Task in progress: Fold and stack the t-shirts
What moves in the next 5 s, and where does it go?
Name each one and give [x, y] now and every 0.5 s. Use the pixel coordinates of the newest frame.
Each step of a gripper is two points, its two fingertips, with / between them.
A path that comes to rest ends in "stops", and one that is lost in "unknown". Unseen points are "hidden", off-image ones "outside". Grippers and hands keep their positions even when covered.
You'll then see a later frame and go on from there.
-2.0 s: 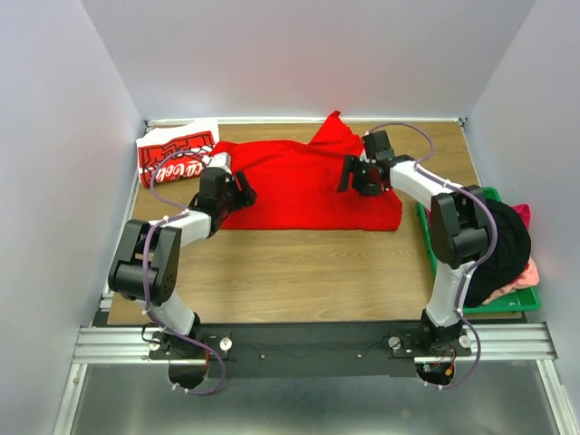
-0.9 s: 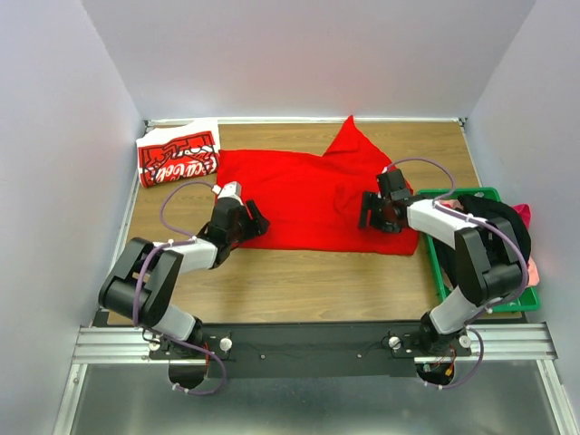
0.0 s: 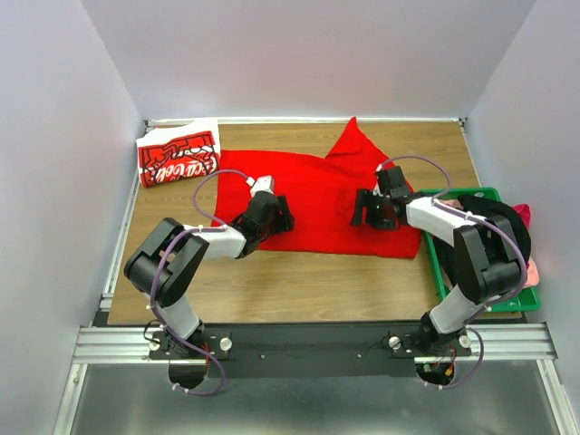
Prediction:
plain red t-shirt: [322, 198] [322, 210] [319, 225] [319, 225] [318, 227] [314, 239] stops
robot's left gripper: [276, 221]/[293, 219] [275, 239]/[291, 236] [265, 257]/[281, 252] [271, 241]/[289, 238] [263, 255]/[280, 250] [262, 267]/[277, 262] [249, 230]/[268, 223] [222, 187]/[241, 181] [211, 188]/[230, 181] [207, 187]/[227, 181] [202, 180]/[221, 174]
robot's right gripper: [352, 223]/[373, 226] [356, 236]/[376, 240] [355, 252]/[375, 257] [356, 238]/[378, 242] [355, 244]/[377, 248] [349, 259]/[371, 264] [344, 216]/[367, 219] [355, 176]/[369, 179] [354, 181]/[363, 183] [354, 182]/[363, 184] [357, 183]/[359, 183]

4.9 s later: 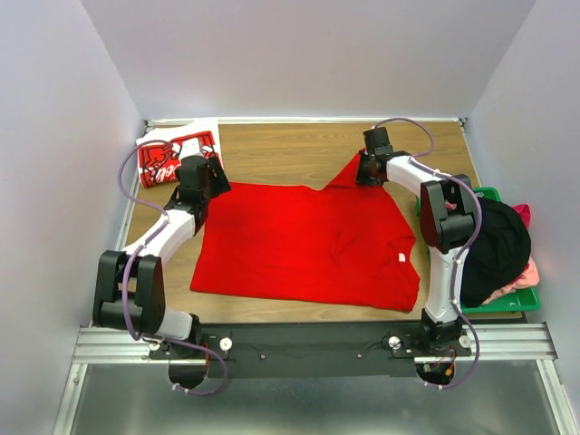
plain red t-shirt: [313, 241] [313, 241] [313, 241] [313, 241] [313, 241] [311, 244] [310, 253] [309, 257] [308, 261] stops
robot's left gripper: [203, 184]/[223, 177] [202, 182]/[218, 179] [206, 180]/[214, 178] [211, 182]/[211, 182] [210, 185]/[210, 185] [208, 187]/[208, 187] [205, 201]/[205, 201] [200, 203]/[200, 203] [193, 214]/[193, 214] [181, 216]/[195, 206] [243, 214]/[257, 208]
robot's right gripper: [357, 183]/[359, 184] [358, 180]/[359, 180] [359, 177]/[360, 177] [359, 175]/[359, 175] [361, 176]/[361, 176] [364, 190]/[364, 190] [370, 214]/[370, 214] [377, 226]/[377, 226] [368, 252]/[368, 252] [340, 269]/[367, 265] [363, 220]/[388, 224]

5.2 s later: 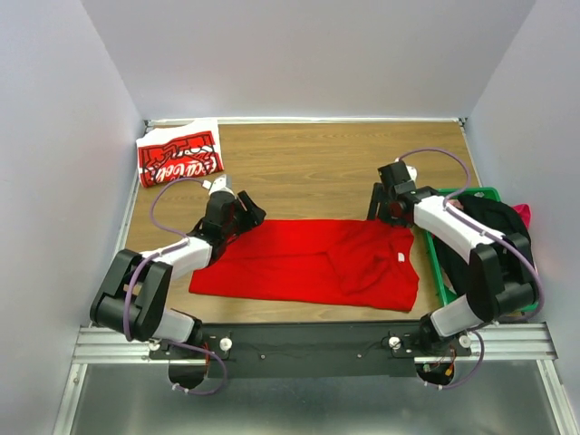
plain red t-shirt: [307, 263] [307, 263] [308, 251] [311, 246] [313, 241] stops
robot's left gripper: [250, 217]/[264, 211] [253, 223]/[267, 218] [252, 214]/[265, 208] [249, 183]/[262, 178] [307, 198]/[321, 200] [335, 228]/[348, 232] [336, 227]/[349, 231] [335, 231]/[348, 235] [338, 230]/[351, 235] [341, 251]/[351, 256] [347, 255]/[355, 259]
robot's right gripper: [373, 218]/[396, 222] [382, 220]/[391, 222] [386, 210]/[386, 210] [374, 184]/[386, 187] [385, 206]/[398, 210] [384, 227]/[394, 230] [384, 233]/[384, 233] [390, 245]/[390, 245] [390, 255]/[390, 255] stops

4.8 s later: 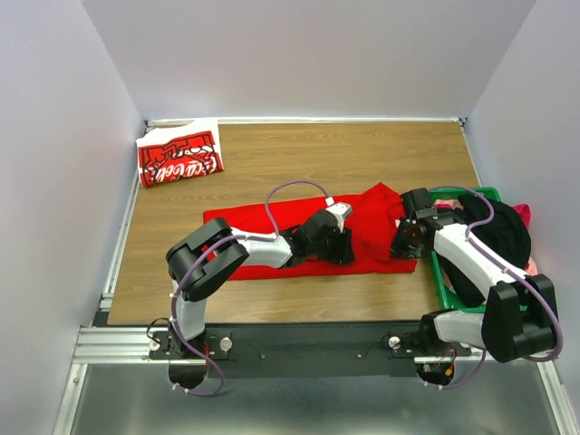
plain red t-shirt: [314, 237] [314, 237] [314, 238] [314, 238] [314, 238] [314, 238] [314, 238] [314, 238] [317, 238] [319, 233] [321, 227]
robot's left gripper: [344, 254]/[354, 258] [350, 259]/[350, 259] [348, 260]/[348, 260] [344, 262]/[344, 262] [328, 236]/[342, 240] [266, 214]/[282, 214] [252, 219]/[267, 217] [252, 218]/[266, 217] [253, 220]/[267, 218] stops
robot's right gripper: [392, 256]/[392, 256] [392, 256]/[392, 256] [392, 256]/[392, 256] [391, 257]/[391, 257] [387, 236]/[405, 244] [377, 186]/[391, 189] [379, 184]/[388, 184] [386, 186]/[386, 186] [395, 187]/[395, 187] [392, 181]/[392, 181] [384, 162]/[384, 162]

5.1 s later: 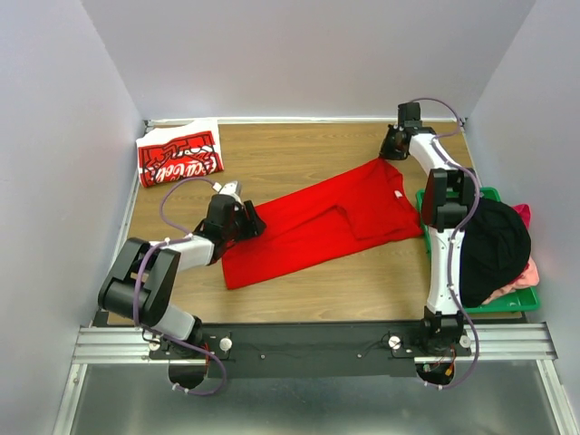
plain red t-shirt: [322, 225] [323, 221] [323, 221] [325, 221] [333, 217] [334, 216] [333, 216] [333, 217] [328, 209] stops
robot's left gripper: [252, 227]/[265, 224] [249, 226]/[262, 224] [253, 229]/[267, 228] [259, 237]/[272, 236] [292, 264]/[303, 266] [298, 266]/[309, 268] [295, 276]/[307, 278] [310, 282]/[321, 286] [325, 282]/[336, 287] [326, 256]/[339, 262] [295, 268]/[310, 272]
robot's right gripper: [380, 157]/[380, 157] [369, 144]/[382, 149] [359, 160]/[373, 164] [355, 171]/[368, 176] [335, 150]/[348, 154] [329, 154]/[343, 157] [346, 163]/[363, 166] [341, 164]/[357, 168] [326, 153]/[340, 156] [333, 152]/[350, 154] [359, 237]/[378, 240]

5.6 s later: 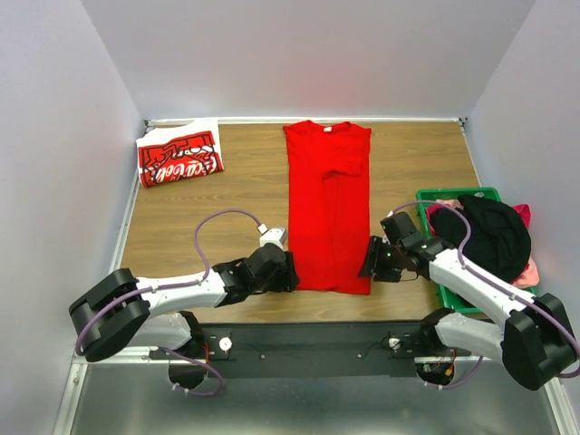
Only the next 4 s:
plain red t-shirt: [329, 208] [329, 208] [329, 208] [329, 207] [329, 201] [329, 188] [329, 180] [329, 175] [329, 173]
robot's left gripper: [285, 279]/[298, 281] [284, 281]/[297, 282] [288, 281]/[296, 282] [294, 282]/[294, 282] [293, 269]/[293, 269] [296, 235]/[296, 235] [301, 203]/[301, 203] [297, 185]/[297, 185] [294, 181]/[294, 181]
robot's right gripper: [360, 274]/[374, 278] [364, 287]/[372, 289] [368, 290]/[369, 290] [368, 289]/[368, 289] [371, 261]/[371, 261] [367, 230]/[367, 230] [368, 200]/[368, 200] [369, 183]/[369, 183] [365, 175]/[365, 175]

